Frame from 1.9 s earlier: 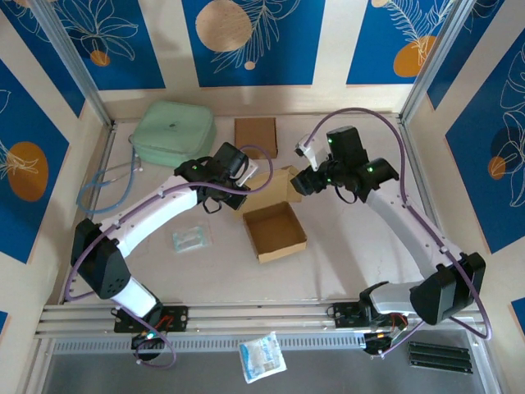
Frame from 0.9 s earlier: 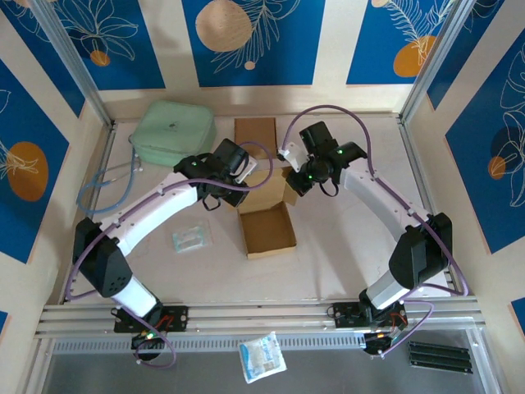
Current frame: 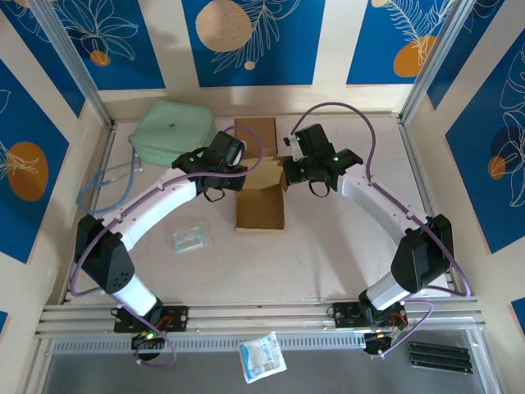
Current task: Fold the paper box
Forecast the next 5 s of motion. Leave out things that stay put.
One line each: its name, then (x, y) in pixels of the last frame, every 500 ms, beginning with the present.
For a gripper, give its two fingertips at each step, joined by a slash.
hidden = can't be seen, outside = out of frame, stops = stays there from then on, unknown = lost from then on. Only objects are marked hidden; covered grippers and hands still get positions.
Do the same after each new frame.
brown cardboard box: (262, 197) (267, 191) (271, 195) (271, 203) (269, 206) (269, 208) (269, 208) (269, 209) (266, 210) (259, 208) (255, 204)
robot's left gripper: (235, 176)/(236, 176) (245, 174)/(245, 174) (243, 190)/(247, 190) (219, 199)/(239, 198) (219, 178)/(240, 175) (231, 189)/(252, 187) (236, 198)/(254, 197) (236, 212)/(254, 211) (240, 206)/(257, 204) (232, 209)/(252, 207) (224, 205)/(245, 197)
robot's right gripper: (290, 170)/(290, 170) (295, 173)/(295, 173) (298, 187)/(298, 187) (300, 192)/(300, 192) (293, 208)/(300, 206) (296, 211)/(317, 205) (289, 201)/(309, 202) (290, 210)/(312, 210) (285, 208)/(302, 211) (273, 206)/(280, 208) (276, 204)/(279, 205)

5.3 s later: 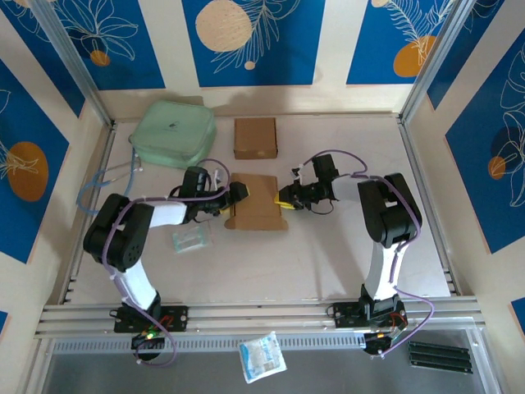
brown cardboard box: (256, 201) (258, 199) (253, 189) (246, 183) (240, 177) (248, 186) (257, 196) (263, 206) (265, 216) stops
robot's left gripper: (232, 204)/(248, 193) (246, 199)/(253, 191) (240, 188)/(247, 181) (233, 184)/(242, 177) (230, 180)/(239, 173) (226, 181)/(237, 171) (198, 166)/(218, 159) (187, 185)/(211, 188) (196, 192)/(218, 200) (203, 195)/(223, 204) (208, 199)/(226, 204)
robot's right gripper: (277, 201)/(279, 203) (277, 201)/(281, 204) (269, 193)/(290, 186) (245, 215)/(256, 186) (238, 199)/(246, 173) (240, 191)/(245, 177) (259, 196)/(262, 183) (267, 221)/(266, 209) (265, 230)/(261, 203) (263, 220)/(263, 194) (259, 208)/(260, 184)

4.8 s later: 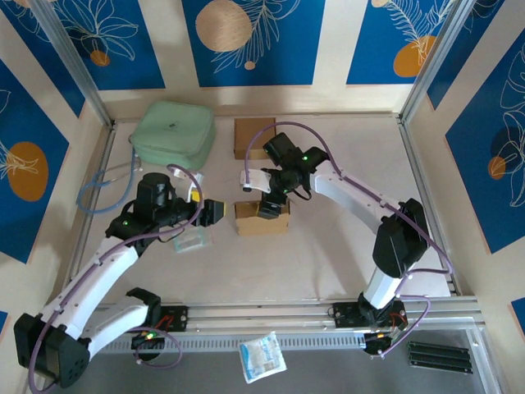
robot's left gripper: (205, 196)/(225, 204) (219, 197)/(233, 200) (227, 202)/(234, 206) (230, 203)/(234, 205) (232, 201)/(236, 203) stops
robot's right gripper: (261, 212)/(262, 188) (258, 209)/(259, 187) (259, 209)/(260, 186) (257, 203)/(261, 177) (280, 193)/(299, 175) (293, 200)/(302, 195) (293, 198)/(294, 197) (293, 196)/(294, 196) (290, 194)/(291, 194) (287, 196)/(288, 196) (286, 198)/(287, 198)

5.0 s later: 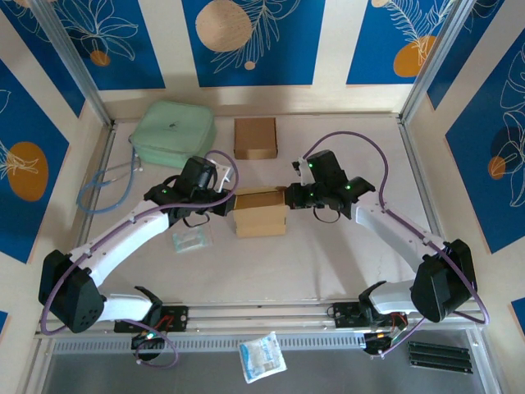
robot's left gripper: (233, 200)/(234, 201) (233, 202)/(234, 202) (232, 202)/(233, 202) (229, 207)/(233, 207) (214, 202)/(230, 203) (226, 199)/(230, 199) (226, 203)/(229, 203) (227, 203)/(230, 203) (227, 205)/(230, 205) (215, 203)/(231, 202) (228, 208)/(234, 207)
robot's right gripper: (286, 198)/(287, 198) (286, 199)/(287, 199) (286, 199)/(286, 199) (283, 201)/(284, 201) (281, 203)/(282, 202) (281, 203)/(282, 202) (279, 208)/(285, 206) (275, 198)/(288, 196) (279, 199)/(287, 199) (279, 205)/(288, 204) (279, 207)/(289, 206)

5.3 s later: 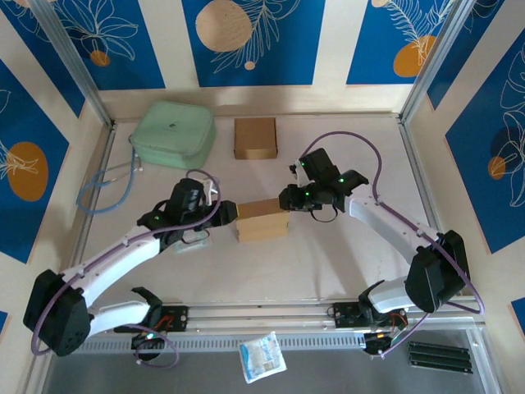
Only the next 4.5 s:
brown cardboard box: (262, 220) (267, 242) (268, 251) (265, 232) (261, 207) (258, 182) (256, 176) stops
robot's left gripper: (228, 212)/(237, 211) (236, 236)/(246, 235) (231, 250)/(252, 248) (243, 240)/(255, 239) (235, 185)/(247, 182) (223, 181)/(247, 178) (174, 180)/(205, 182) (155, 198)/(185, 201) (151, 191)/(179, 191) unknown
robot's right gripper: (282, 204)/(289, 204) (295, 234)/(304, 234) (292, 248)/(311, 251) (281, 238)/(291, 240) (269, 175)/(279, 178) (259, 162)/(283, 167) (318, 171)/(346, 173) (336, 192)/(362, 194) (330, 186)/(355, 185) unknown

